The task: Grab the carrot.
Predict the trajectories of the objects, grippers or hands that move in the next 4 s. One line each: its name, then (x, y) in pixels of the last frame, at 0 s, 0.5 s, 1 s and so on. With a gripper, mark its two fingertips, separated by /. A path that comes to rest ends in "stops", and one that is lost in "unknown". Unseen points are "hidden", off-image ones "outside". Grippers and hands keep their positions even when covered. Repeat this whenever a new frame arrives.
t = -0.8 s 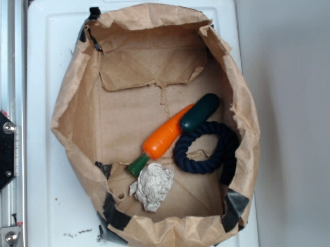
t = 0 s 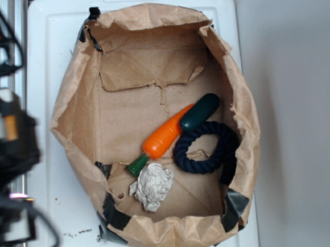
dark green toy cucumber: (200, 112) (200, 112) (200, 112) (200, 112) (200, 112) (199, 112) (195, 109) (190, 105) (185, 102)
crumpled white paper ball: (152, 186) (152, 186) (152, 186) (152, 186) (152, 186) (152, 187) (150, 191) (148, 196) (145, 201)
black robot gripper: outside (146, 165)/(133, 112) (166, 161)/(152, 109) (168, 158)/(154, 108) (170, 159)/(155, 110) (173, 170)/(160, 121) (169, 172)/(157, 126) (162, 170)/(152, 127) (156, 169)/(146, 129)

